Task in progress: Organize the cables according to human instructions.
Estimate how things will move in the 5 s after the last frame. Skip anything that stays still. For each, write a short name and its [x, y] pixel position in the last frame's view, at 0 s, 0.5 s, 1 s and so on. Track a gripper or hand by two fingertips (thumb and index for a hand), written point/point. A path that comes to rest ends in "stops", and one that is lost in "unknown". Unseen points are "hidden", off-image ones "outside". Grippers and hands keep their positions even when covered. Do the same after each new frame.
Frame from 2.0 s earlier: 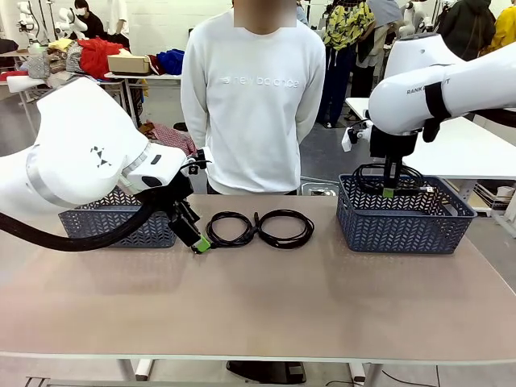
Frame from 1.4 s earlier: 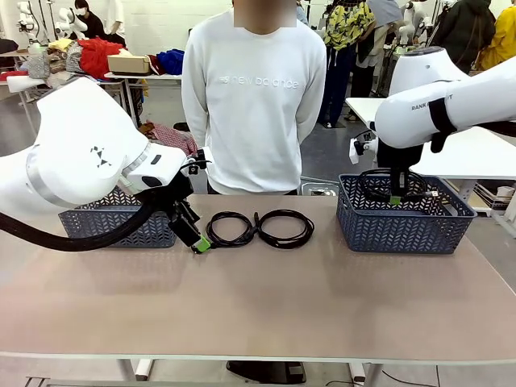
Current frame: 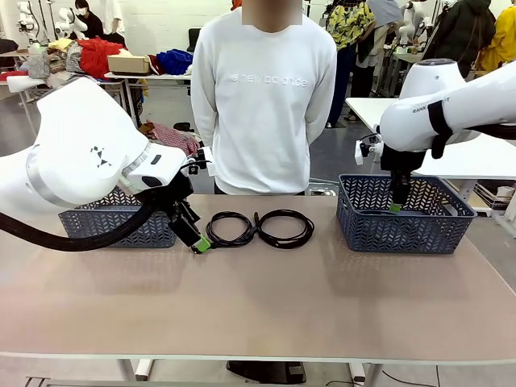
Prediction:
hand on the right: outside outside outside outside outside outside outside outside [335, 151]/[338, 160] [372, 160]/[386, 175] [381, 163]/[397, 181]
robot's right gripper: [395, 190]/[395, 210] [396, 187]/[397, 206] [396, 185]/[396, 205] [391, 179]/[388, 198] [385, 190]/[379, 208] [372, 213]/[366, 233] [366, 223]/[360, 245] stops

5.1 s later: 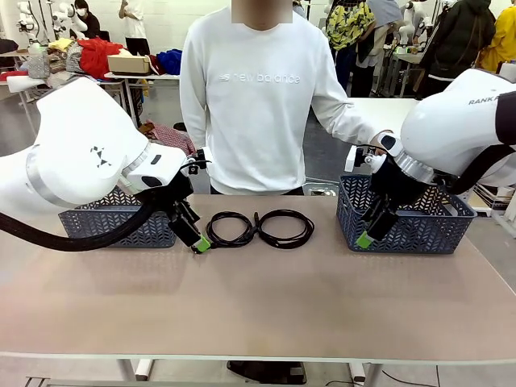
robot's right gripper: [366, 223]/[360, 245] [356, 221]/[350, 241] [329, 214]/[316, 230] [311, 217]/[294, 232] [305, 220]/[288, 234] [305, 220]/[287, 234] [302, 223]/[285, 237] [288, 227]/[270, 240] [281, 227]/[262, 239] stops

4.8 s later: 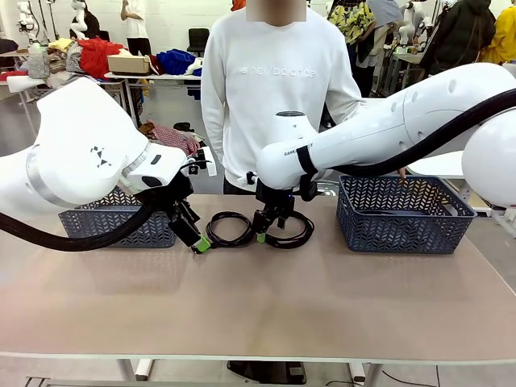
coiled black cable: [285, 229] [285, 229] [285, 229] [285, 229] [285, 229] [285, 229] [286, 228] [287, 225] [287, 216] [292, 201] [298, 186]
robot's right gripper: [282, 229]/[262, 241] [282, 229]/[260, 242] [281, 229]/[259, 241] [281, 228]/[259, 240] [282, 225]/[259, 235] [278, 228]/[257, 236] [270, 230]/[260, 233] [266, 230]/[265, 230] [267, 230]/[265, 230] [273, 211]/[270, 212] [285, 200]/[282, 201]

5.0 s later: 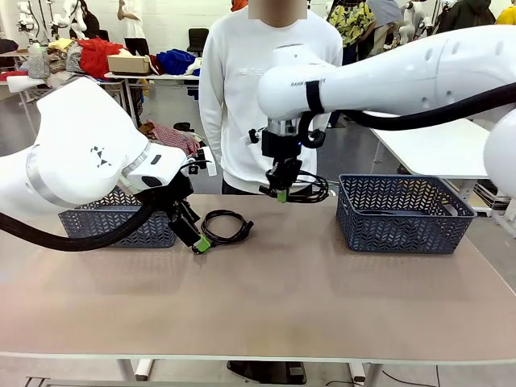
coiled black cable: [298, 186] [324, 173] [354, 174] [385, 178] [388, 184] [388, 200] [387, 210] [386, 218] stops
robot's right gripper: [285, 200]/[282, 201] [315, 185]/[314, 187] [357, 189]/[356, 190] [385, 193]/[384, 195] [390, 199]/[389, 201] [388, 203]/[387, 207] [388, 197]/[386, 208] [389, 192]/[385, 206] [389, 193]/[385, 207] [388, 193]/[383, 207] [384, 186]/[372, 200]

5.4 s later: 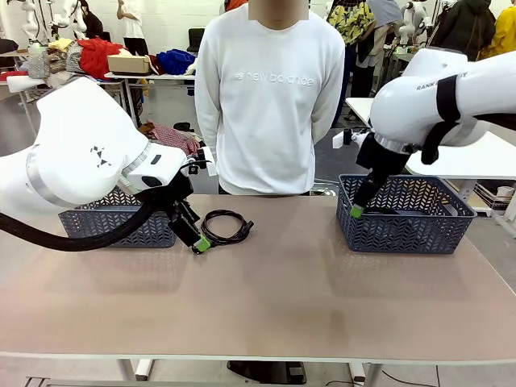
hand on the left: outside outside outside outside [182, 177]/[173, 185] [144, 164]/[132, 178] [146, 169]/[135, 184] [147, 171]/[135, 188] stops
robot's left gripper: [206, 247]/[198, 221] [206, 247]/[198, 221] [206, 247]/[198, 221] [206, 247]/[198, 221] [206, 247]/[198, 221] [206, 247]/[198, 221] [206, 247]/[198, 221] [206, 247]/[199, 221] [221, 240]/[216, 213] [231, 239]/[228, 214] [234, 240]/[230, 216]
robot's right gripper: [371, 198]/[357, 213] [355, 218]/[338, 234] [348, 227]/[332, 244] stops

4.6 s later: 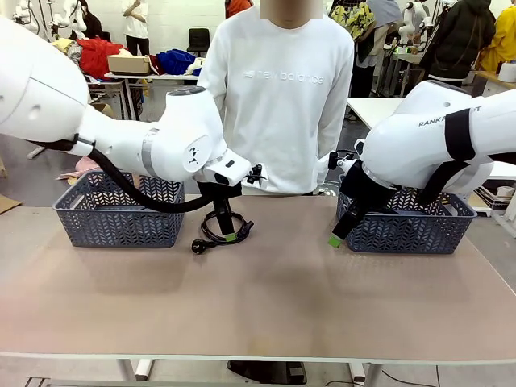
robot's left gripper: [232, 239]/[228, 215] [234, 240]/[231, 216] [235, 242]/[232, 218] [234, 249]/[232, 227] [238, 252]/[236, 231] [233, 249]/[232, 230] [232, 250]/[230, 230] [232, 251]/[230, 232] [231, 250]/[231, 235] [232, 246]/[232, 239] [232, 243]/[232, 242]

